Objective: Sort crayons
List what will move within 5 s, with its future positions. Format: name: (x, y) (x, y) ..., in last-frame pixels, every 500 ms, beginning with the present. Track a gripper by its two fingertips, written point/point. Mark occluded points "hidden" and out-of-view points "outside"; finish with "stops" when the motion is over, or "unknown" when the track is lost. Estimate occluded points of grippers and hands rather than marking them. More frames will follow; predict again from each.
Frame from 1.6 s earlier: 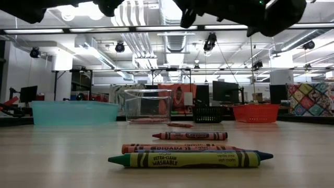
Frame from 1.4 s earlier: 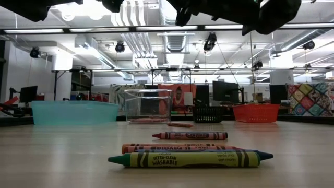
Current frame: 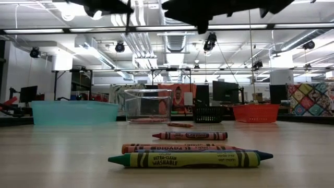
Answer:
blue crayon: (128, 16) (106, 65) (94, 100) hidden hidden hidden hidden hidden hidden hidden hidden
robot's left gripper: (133, 9)/(134, 9) (110, 62)/(110, 62) (95, 97)/(95, 97) (93, 110)/(93, 110) (93, 110)/(95, 111) (102, 90)/(105, 90) (113, 51)/(115, 50) (111, 21)/(111, 17) (113, 19)/(113, 15) (114, 21)/(114, 17) (114, 22)/(114, 18)
robot's right gripper: (162, 8)/(164, 15) (170, 6)/(172, 13) (170, 13)/(171, 19) (170, 16)/(172, 22) (171, 17)/(172, 23) (172, 25)/(174, 30) (171, 56)/(175, 59) (180, 89)/(185, 90) (183, 113)/(188, 113) (182, 120)/(186, 120) (181, 132)/(184, 131)

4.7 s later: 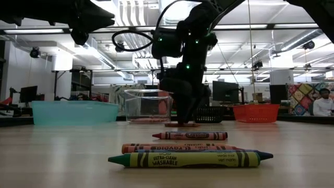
orange crayon: (182, 125) (182, 125) (182, 122) (189, 79) (210, 78) (227, 89) (245, 100) hidden hidden hidden hidden
robot's left gripper: (114, 21)/(114, 17) (115, 23)/(114, 18) (115, 23)/(115, 19) (115, 23)/(115, 19) (116, 23)/(116, 18) (116, 22)/(116, 18) (116, 22)/(116, 18) (116, 22)/(116, 18) (116, 22)/(116, 18) (116, 22)/(116, 18) (120, 27)/(120, 23)
robot's right gripper: (181, 122)/(185, 121) (184, 139)/(185, 138) (181, 122)/(181, 122) (186, 79)/(186, 79) (207, 77)/(208, 77) (232, 92)/(232, 92) (250, 104)/(251, 104) (253, 109)/(254, 109) (254, 112)/(255, 112) (251, 111)/(253, 110) (238, 84)/(240, 84)

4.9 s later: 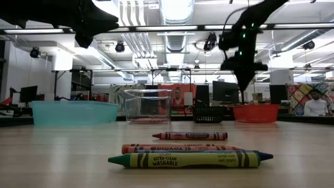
robot's left gripper: (118, 25)/(117, 20) (128, 32)/(128, 29) (135, 29)/(135, 26) (147, 28)/(146, 24) (167, 68)/(166, 68) (183, 93)/(182, 94) (184, 106)/(183, 108) (186, 118)/(185, 121) (185, 120)/(184, 124) stops
robot's right gripper: (242, 91)/(243, 91) (228, 56)/(229, 56) (215, 37)/(215, 39) (228, 23)/(227, 26) (237, 19)/(236, 23) (235, 21)/(234, 25) stops

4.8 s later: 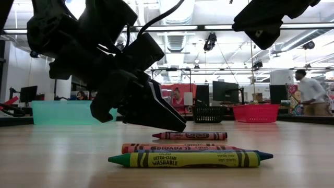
blue crayon: (193, 135) (192, 135) (191, 134) (191, 133) (191, 133) (159, 118) (118, 99) (77, 79) hidden hidden hidden
robot's left gripper: (183, 123)/(182, 127) (186, 112)/(185, 116) (184, 122)/(183, 126) (184, 123)/(183, 127) (184, 132)/(184, 133) (181, 96)/(181, 96) (127, 71)/(127, 71) (77, 79)/(77, 79) (81, 99)/(81, 99) (84, 105)/(86, 106) (93, 88)/(96, 90)
robot's right gripper: (236, 24)/(235, 27) (236, 24)/(235, 27) (236, 24)/(235, 27) (236, 24)/(234, 27) (236, 24)/(234, 27) (235, 24)/(234, 27) (226, 25)/(225, 28) (222, 29)/(222, 32) (222, 29)/(221, 32) (222, 29)/(221, 32) (219, 31)/(219, 34)

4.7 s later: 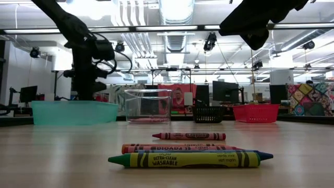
red crayon: (189, 136) (189, 136) (189, 136) (189, 136) (189, 136) (189, 136) (189, 136) (189, 136) (189, 136) (189, 136) (174, 102)
robot's left gripper: (85, 102)/(87, 104) (101, 75)/(103, 75) (106, 44)/(107, 43) (110, 21)/(108, 18) (111, 15)/(109, 12) (111, 14)/(110, 11) (111, 17)/(110, 14) (113, 21)/(112, 19) (113, 21)/(112, 19) (114, 21)/(113, 18) (113, 18)/(112, 15)
robot's right gripper: (221, 30)/(220, 33) (216, 26)/(216, 29) (206, 19)/(206, 22) (196, 32)/(197, 34) (190, 51)/(190, 52) (199, 90)/(198, 91) (202, 119)/(201, 119) (197, 118)/(196, 118) (190, 131)/(189, 130) (194, 146)/(194, 146) (185, 125)/(185, 125)

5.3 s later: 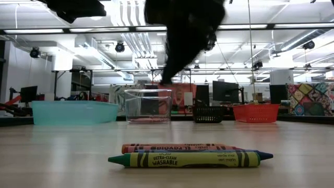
red crayon: (165, 83) (136, 37) (142, 50) (147, 76) (152, 84) (156, 91) (149, 120) stops
robot's left gripper: (106, 13)/(104, 10) (101, 11)/(99, 8) (95, 5)/(93, 2) (92, 1)/outside (92, 1)/outside (92, 1)/outside (93, 3)/outside (97, 10)/(96, 6) (101, 15)/(100, 11) (108, 9)/(106, 5) (123, 18)/(122, 13)
robot's right gripper: (165, 86)/(165, 86) (137, 38)/(138, 38) (141, 48)/(141, 48) (145, 74)/(145, 74) (151, 85)/(151, 85) (153, 91)/(154, 91) (153, 90)/(154, 91) (149, 55)/(149, 56) (163, 22)/(164, 24) (186, 6)/(185, 9) outside

